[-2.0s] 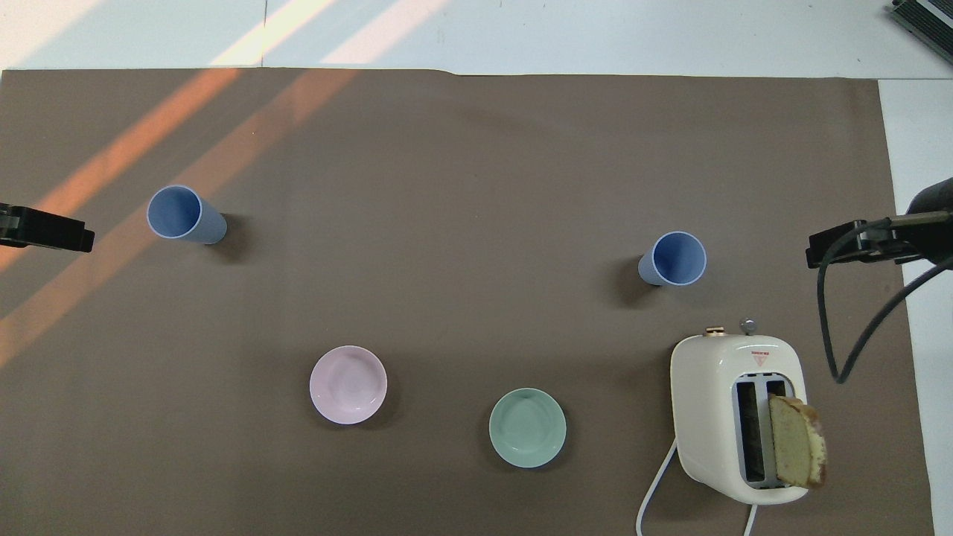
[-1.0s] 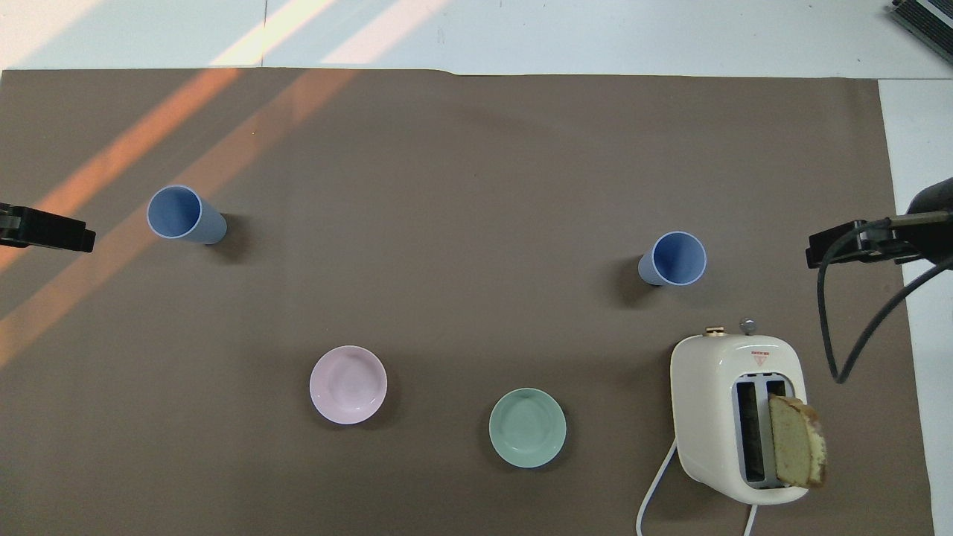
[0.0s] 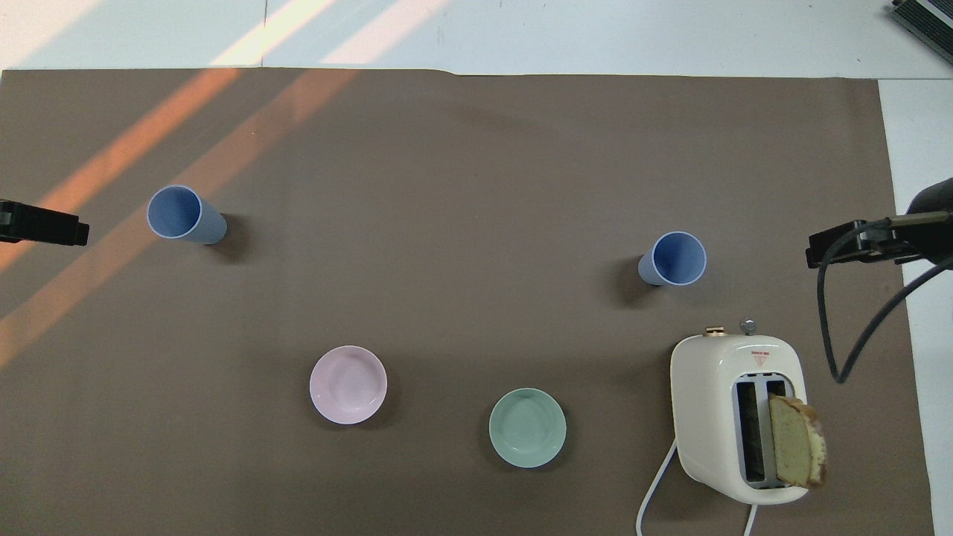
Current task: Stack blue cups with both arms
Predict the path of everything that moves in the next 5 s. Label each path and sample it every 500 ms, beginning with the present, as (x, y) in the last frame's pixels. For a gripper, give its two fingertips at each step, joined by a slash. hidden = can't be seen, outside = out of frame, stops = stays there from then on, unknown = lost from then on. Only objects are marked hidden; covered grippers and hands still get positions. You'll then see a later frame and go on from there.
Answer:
blue cup: (185, 216) (185, 216) (185, 216) (185, 216) (185, 216) (185, 216) (185, 216) (185, 216) (184, 215) (182, 211) (202, 200)
robot's left gripper: (77, 233)/outside (74, 231)/outside (70, 227)/outside (50, 214)/outside (78, 190)/outside (116, 185)/(48, 176) (156, 195)/(98, 185) (170, 198)/(116, 191) (186, 214)/(143, 209) (170, 213)/(169, 213) (185, 200)/(183, 200)

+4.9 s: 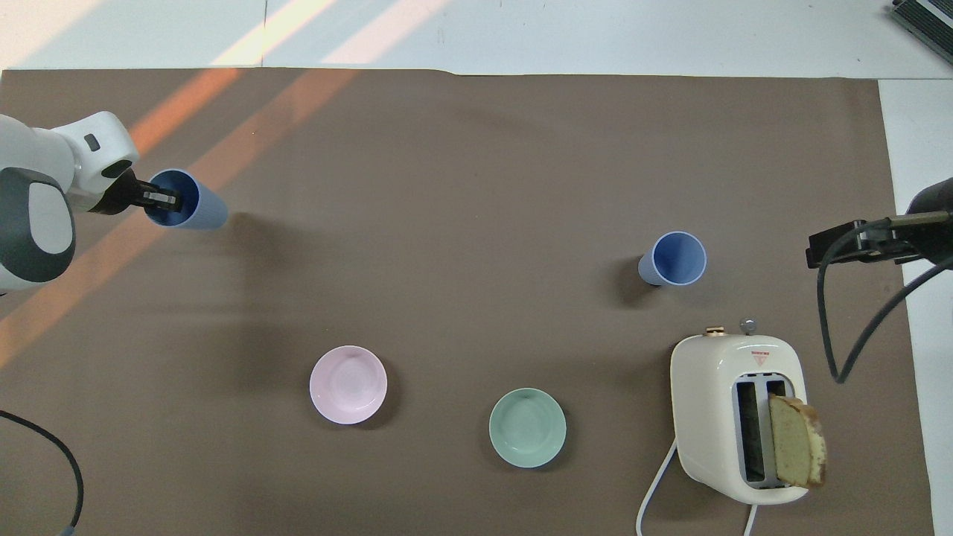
blue cup: (185, 199) (288, 205) (403, 233) (452, 250) stops
robot's left gripper: (175, 201)/(173, 201) (279, 208)/(277, 208) (391, 231)/(388, 231) (441, 257)/(427, 257) (442, 242)/(386, 241) (330, 229)/(261, 227) (185, 204)/(109, 196) (100, 215)/(19, 208) (95, 215)/(14, 209) (92, 229)/(12, 223) (90, 237)/(8, 230)
robot's right gripper: (895, 254)/(813, 258) (895, 254)/(813, 258) (895, 254)/(813, 258) (895, 254)/(813, 258) (895, 254)/(813, 258) (895, 254)/(813, 258) (895, 254)/(813, 258) (881, 243)/(801, 248) (827, 234)/(756, 239) (765, 226)/(703, 233) (738, 242)/(681, 248)

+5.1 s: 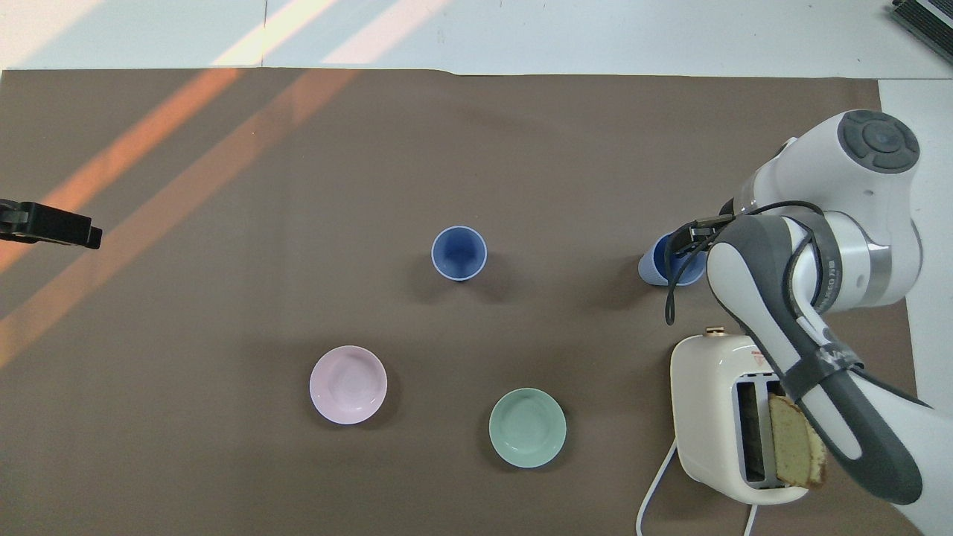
blue cup: (673, 259) (672, 259) (668, 256) (637, 223) (517, 218) (454, 232) (456, 238) (458, 247) stops
robot's right gripper: (735, 245)/(680, 251) (712, 255)/(669, 260) (684, 259)/(682, 259) (658, 226)/(655, 226) (530, 220)/(528, 220) (482, 232)/(479, 232) (483, 239)/(481, 239) (492, 245)/(473, 246) (567, 220)/(502, 219) (796, 202)/(714, 213) (910, 207)/(830, 216)

